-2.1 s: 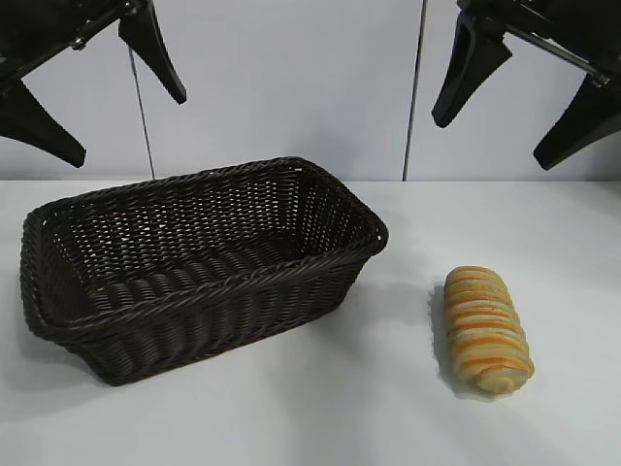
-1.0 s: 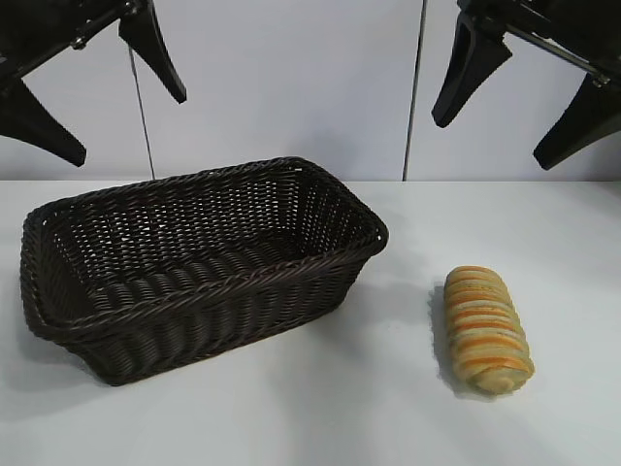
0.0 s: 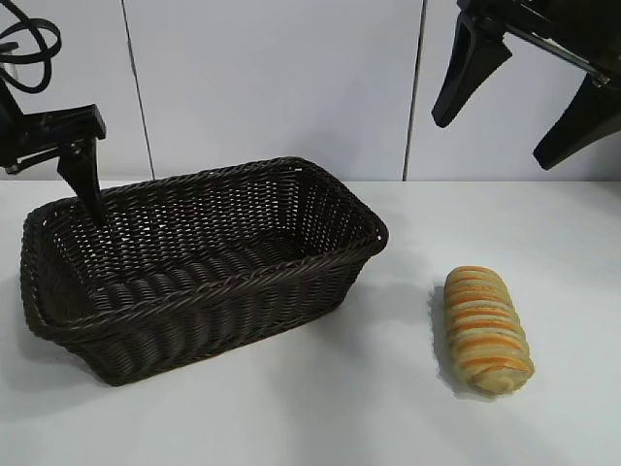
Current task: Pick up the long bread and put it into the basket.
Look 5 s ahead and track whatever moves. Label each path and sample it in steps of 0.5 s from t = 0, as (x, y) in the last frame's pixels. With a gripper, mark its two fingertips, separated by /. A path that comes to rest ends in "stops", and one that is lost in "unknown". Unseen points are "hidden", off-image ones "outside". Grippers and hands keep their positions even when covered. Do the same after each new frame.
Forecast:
dark wicker basket: (203, 265) (204, 265) (207, 262) (219, 247) (264, 183) (268, 241) (267, 257) stops
left gripper: (0, 238)/(101, 224) (19, 275)/(90, 271) (38, 291)/(84, 295) (53, 243)/(93, 245) (97, 180)/(138, 185) (115, 236)/(152, 241) (105, 237)/(182, 220) (14, 166)/(97, 149) outside outside outside

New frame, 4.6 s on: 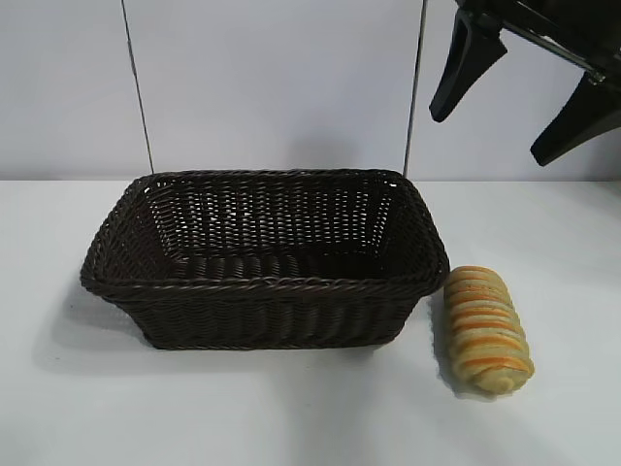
right gripper: (436, 120)/(538, 163) (435, 120)/(537, 161) (435, 119)/(536, 160) (458, 119)/(563, 152) (489, 121)/(598, 143) (521, 174)/(618, 192) (540, 246)/(619, 268) (522, 264)/(618, 294) (502, 299)/(600, 326) (496, 318)/(566, 335) (489, 337)/(532, 344)

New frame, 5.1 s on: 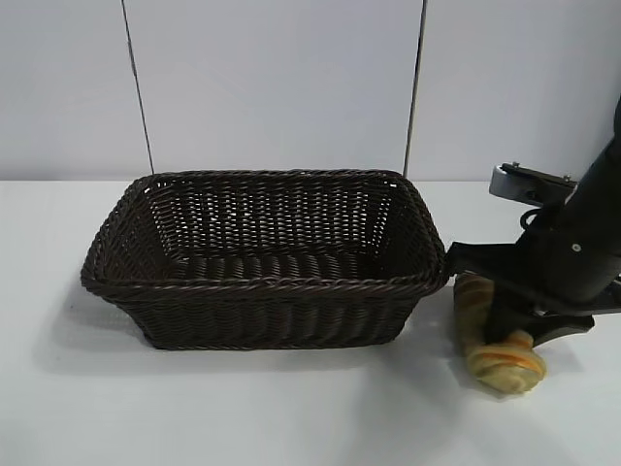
long striped bread: (496, 333) (494, 275) (493, 217) (461, 169) (311, 175) (287, 245) (288, 236) (299, 240) stops
right gripper: (488, 342)/(524, 347) (487, 285)/(524, 285) (486, 229)/(524, 224) (458, 183)/(493, 173) (328, 194)/(347, 177) (305, 267)/(321, 248) (294, 266)/(325, 243) (267, 185)/(328, 152) (336, 96)/(419, 82) (495, 79)/(584, 75) outside

